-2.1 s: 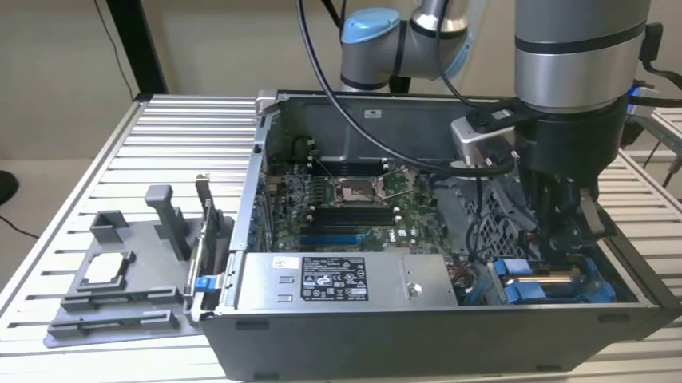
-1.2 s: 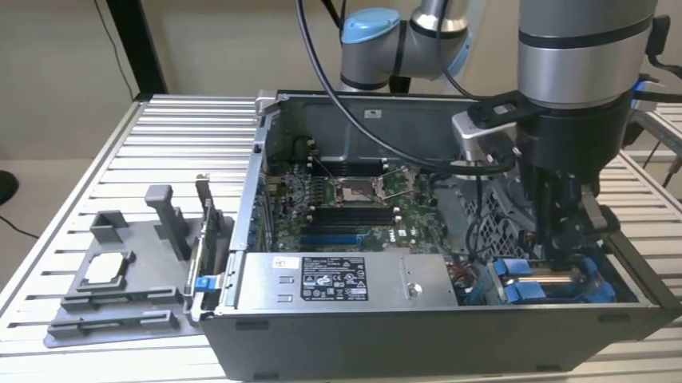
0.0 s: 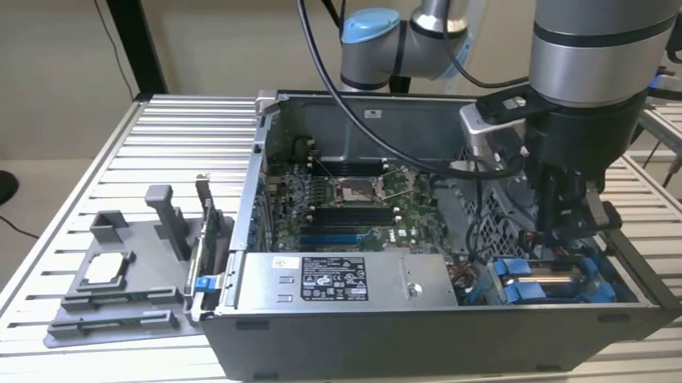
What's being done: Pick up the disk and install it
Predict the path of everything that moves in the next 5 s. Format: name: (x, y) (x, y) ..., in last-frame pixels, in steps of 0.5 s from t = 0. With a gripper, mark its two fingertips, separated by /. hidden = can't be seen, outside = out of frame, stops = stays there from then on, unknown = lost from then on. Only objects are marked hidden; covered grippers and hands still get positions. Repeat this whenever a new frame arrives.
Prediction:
black cable connector: (557, 251) (563, 251) (570, 250) (579, 247) (590, 248) (601, 250) (610, 252) stops
black two-finger gripper: (541, 244)/(552, 254) (547, 244)/(557, 255) (555, 244)/(564, 255) (565, 243)/(574, 253) (577, 245)/(585, 254) (588, 247)/(596, 257) (598, 250)/(608, 261) (607, 249)/(620, 261) (611, 240)/(623, 252) stops

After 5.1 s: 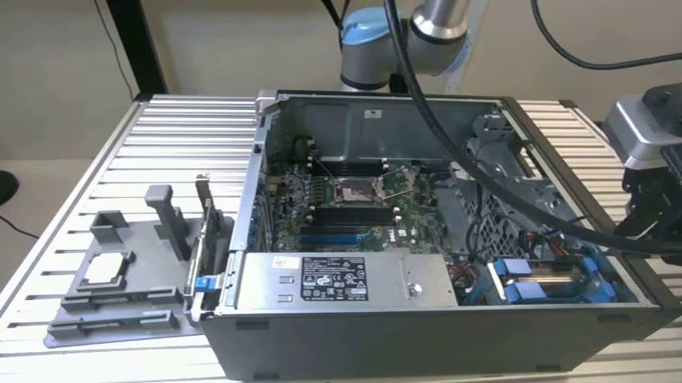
black two-finger gripper: (612, 235)/(627, 252) (619, 240)/(633, 258) (626, 244)/(639, 264) (631, 247)/(643, 268) (632, 248)/(644, 267) (630, 248)/(642, 267) (624, 247)/(636, 267) (619, 247)/(630, 268) (613, 246)/(624, 268) (607, 246)/(618, 268) (607, 245)/(617, 267)

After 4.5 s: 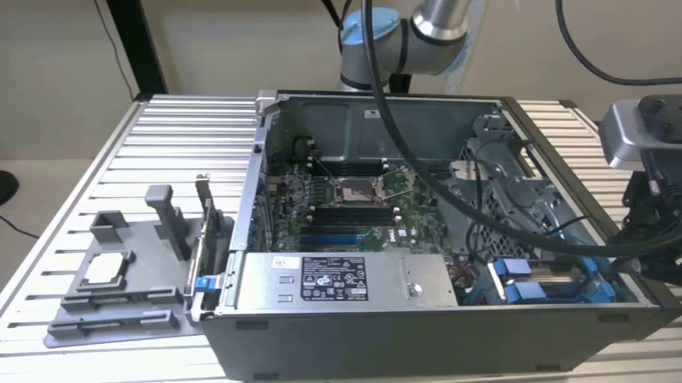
black two-finger gripper: (607, 246)/(618, 268) (607, 245)/(617, 267) (606, 244)/(617, 266) (605, 244)/(616, 264) (604, 243)/(615, 263) (602, 241)/(612, 261) (595, 237)/(605, 259) stops

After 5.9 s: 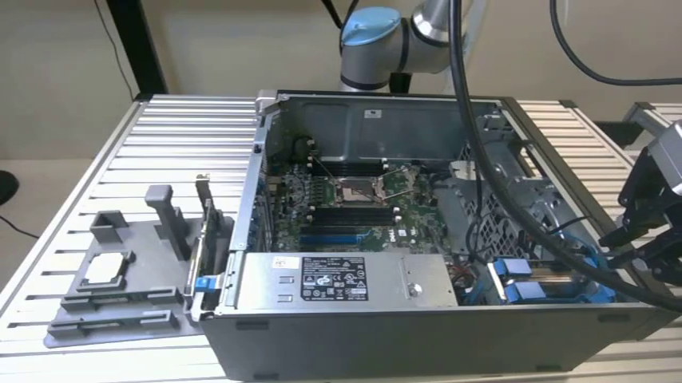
black two-finger gripper: (600, 243)/(608, 265) (600, 243)/(608, 265) (600, 243)/(608, 264) (600, 243)/(608, 264) (600, 244)/(608, 263) (600, 246)/(607, 261) (601, 248)/(606, 260) (601, 249)/(606, 258) (600, 244)/(604, 252) (600, 237)/(604, 245) (608, 241)/(612, 250)

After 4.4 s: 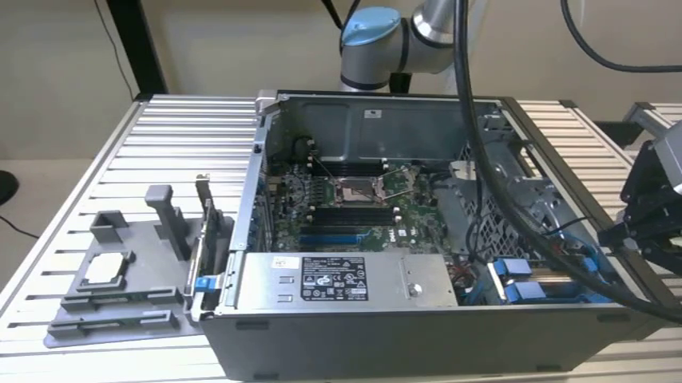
black two-finger gripper: (598, 236)/(602, 244) (607, 240)/(611, 249) (610, 246)/(614, 253) (612, 244)/(619, 259) (614, 241)/(624, 264) (613, 246)/(622, 269) (612, 251)/(619, 272) (613, 252)/(618, 271) (609, 251)/(614, 267) (604, 249)/(609, 263) (599, 247)/(605, 259)

